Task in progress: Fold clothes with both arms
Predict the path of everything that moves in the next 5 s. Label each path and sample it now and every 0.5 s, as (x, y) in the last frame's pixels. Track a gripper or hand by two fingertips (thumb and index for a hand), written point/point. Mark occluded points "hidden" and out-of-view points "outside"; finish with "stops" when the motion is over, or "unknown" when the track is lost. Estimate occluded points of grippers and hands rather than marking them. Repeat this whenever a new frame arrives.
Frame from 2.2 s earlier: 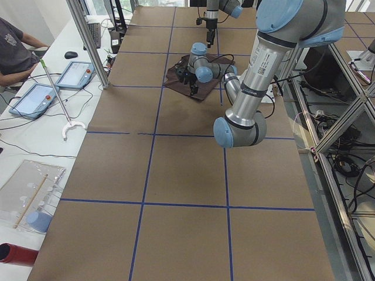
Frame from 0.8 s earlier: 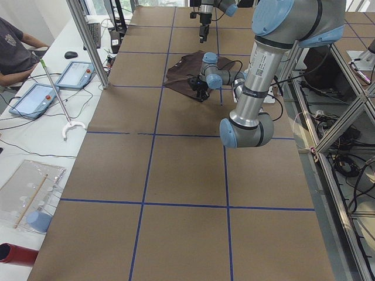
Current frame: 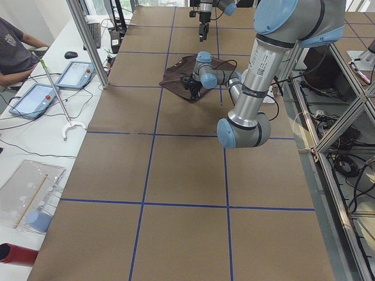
dark brown T-shirt: (192, 77) (181, 85) (173, 91) (170, 91) stops
robot's left gripper: (192, 100)/(192, 100) (161, 105)/(161, 105) (135, 101)/(135, 101) (132, 103)/(131, 98) (141, 106)/(141, 94) (170, 105)/(167, 93) (199, 106)/(191, 96) (206, 110)/(199, 101) (208, 109)/(201, 101) (206, 107)/(203, 104) (206, 102)/(206, 102)
robot's right gripper: (201, 43)/(205, 41) (201, 43)/(204, 41) (200, 44)/(204, 42) (199, 44)/(203, 43) (196, 48)/(200, 45) (195, 50)/(199, 47) stops

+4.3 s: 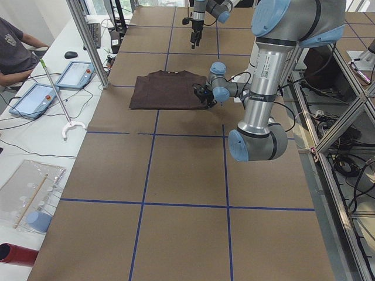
robot's left gripper: (207, 109)/(202, 102) (205, 104)/(205, 104) (207, 100)/(207, 99) stops
robot's right gripper: (193, 50)/(197, 47) (193, 51)/(197, 48) (195, 58)/(200, 54) (197, 68)/(202, 63) (199, 74)/(204, 68) (200, 79)/(206, 72) (201, 80)/(207, 74) (202, 81)/(207, 75) (203, 80)/(206, 76) stops

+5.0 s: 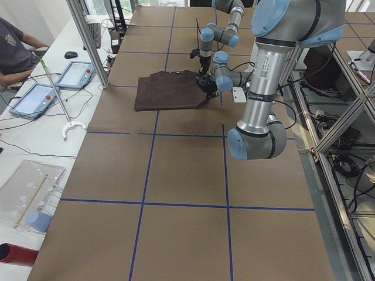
dark brown T-shirt: (172, 91) (179, 90) (185, 90) (191, 90) (186, 91) (181, 92) (177, 92) (174, 91) stops
robot's left gripper: (207, 98)/(207, 98) (207, 98)/(207, 98) (217, 94)/(217, 93) (229, 89)/(229, 89) (216, 87)/(215, 87) (193, 88)/(193, 87) (179, 92)/(179, 92) (157, 105)/(156, 102) (141, 112)/(138, 100) (136, 117)/(136, 104) (123, 141)/(129, 128)
robot's right gripper: (203, 79)/(204, 78) (203, 77)/(203, 77) (208, 70)/(208, 70) (216, 66)/(216, 66) (204, 65)/(204, 65) (183, 66)/(183, 66) (168, 73)/(168, 72) (155, 77)/(157, 76) (142, 71)/(150, 67) (145, 53)/(150, 47) (156, 28)/(157, 22)

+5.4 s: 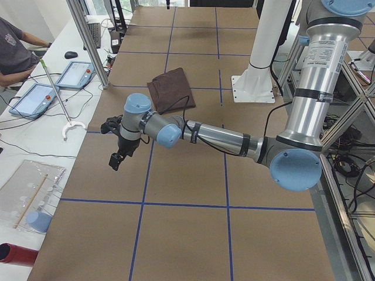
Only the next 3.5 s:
hand on the right: outside outside outside (53, 42)/(56, 41) (55, 40)/(58, 39) (54, 41)/(57, 41) (51, 45)/(53, 45) (48, 49)/(49, 50)
robot's left gripper: (116, 169)/(130, 157) (126, 187)/(140, 173) (140, 201)/(152, 184) (149, 206)/(160, 188) (150, 205)/(161, 187) (149, 205)/(160, 186) (151, 203)/(157, 183) (151, 202)/(156, 182)
robot's right gripper: (169, 10)/(168, 5) (175, 3)/outside (179, 4)/outside (183, 5)/(182, 1) (188, 5)/(187, 1) (188, 8)/(188, 4) stops

